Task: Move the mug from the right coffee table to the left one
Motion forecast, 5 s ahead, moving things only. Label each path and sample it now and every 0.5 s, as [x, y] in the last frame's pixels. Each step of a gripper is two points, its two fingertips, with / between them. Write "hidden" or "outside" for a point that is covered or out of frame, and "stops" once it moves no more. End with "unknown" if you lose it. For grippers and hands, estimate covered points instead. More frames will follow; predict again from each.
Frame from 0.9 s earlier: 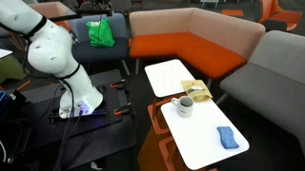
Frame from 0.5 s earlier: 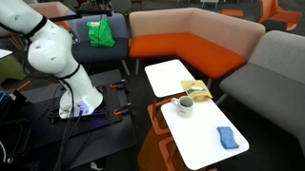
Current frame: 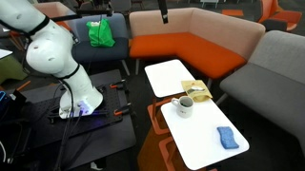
gripper: [167, 23]/[165, 18] [170, 54]/[171, 45] [169, 60]/[171, 52] [169, 62]/[172, 53] [181, 79]/[185, 68] [184, 87]/[190, 78] [188, 93]/[194, 84] [188, 99]/[195, 90] [187, 103]/[193, 95] [190, 102]/[193, 99] [192, 101]/[193, 99]

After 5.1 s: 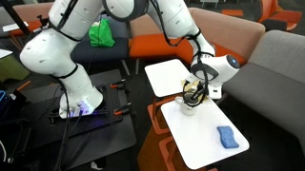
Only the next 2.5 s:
white mug: [188, 104] [190, 83] [185, 71] [181, 69] [179, 69] [177, 68]
gripper: [192, 100]/[193, 99] [197, 78]/[198, 77] [185, 65]/[185, 65] [180, 65]/[179, 64] [177, 65]/[176, 64] [175, 63]/[174, 61]

